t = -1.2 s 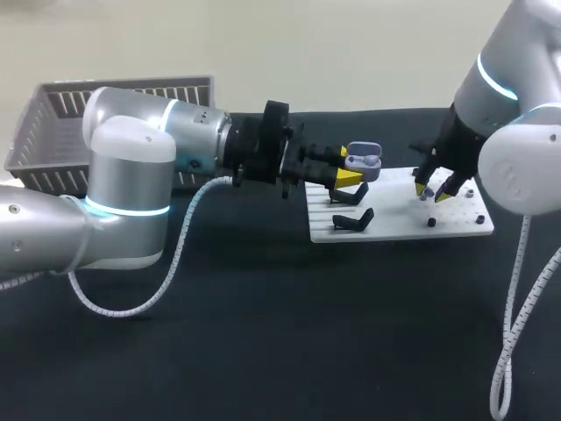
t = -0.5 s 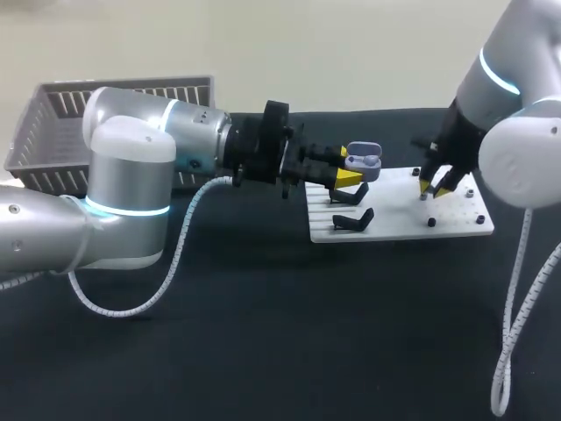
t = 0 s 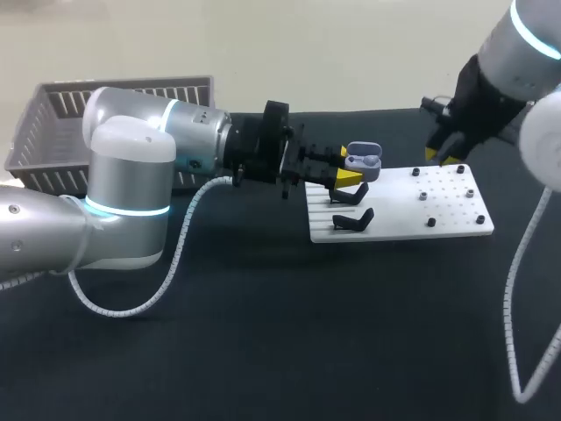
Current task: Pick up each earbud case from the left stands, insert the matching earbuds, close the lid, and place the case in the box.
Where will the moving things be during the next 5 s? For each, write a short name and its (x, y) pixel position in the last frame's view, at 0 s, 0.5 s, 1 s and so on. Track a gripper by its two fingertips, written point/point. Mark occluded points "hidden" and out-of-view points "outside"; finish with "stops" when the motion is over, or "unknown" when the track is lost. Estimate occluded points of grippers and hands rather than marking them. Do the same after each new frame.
lavender earbud: (436, 160) (417, 147) (397, 139) (374, 150) (369, 151) (364, 153) (360, 154) (359, 155) (359, 158) stops
robot's right gripper: (432, 159)/(441, 162) (424, 133)/(435, 135) (390, 137)/(401, 136) (368, 153)/(379, 150) (362, 152)/(372, 149) (355, 152)/(365, 149) (354, 154)/(364, 150) (354, 155)/(364, 151) (355, 157)/(365, 154) (356, 158)/(366, 154) (350, 154)/(371, 148)

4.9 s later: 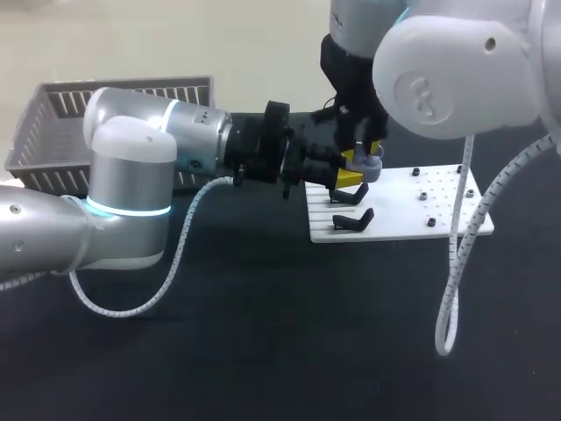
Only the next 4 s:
lavender earbud case: (364, 162) (363, 162) (363, 161) (363, 161) (363, 163) (363, 166) (363, 165) (345, 154) (319, 139)
robot's left gripper: (363, 165)/(361, 178) (363, 165)/(361, 178) (362, 165)/(361, 178) (362, 165)/(361, 178) (363, 165)/(361, 179) (362, 165)/(361, 179) (362, 165)/(361, 179) (351, 152)/(350, 166) (284, 124)/(286, 138)
robot's right gripper: (353, 157)/(366, 153) (358, 108)/(413, 109) (376, 124)/(434, 132) (378, 139)/(435, 147) (377, 149)/(435, 157) (375, 128)/(434, 136) (404, 124)/(466, 130) (413, 130)/(474, 136) (413, 130)/(474, 136)

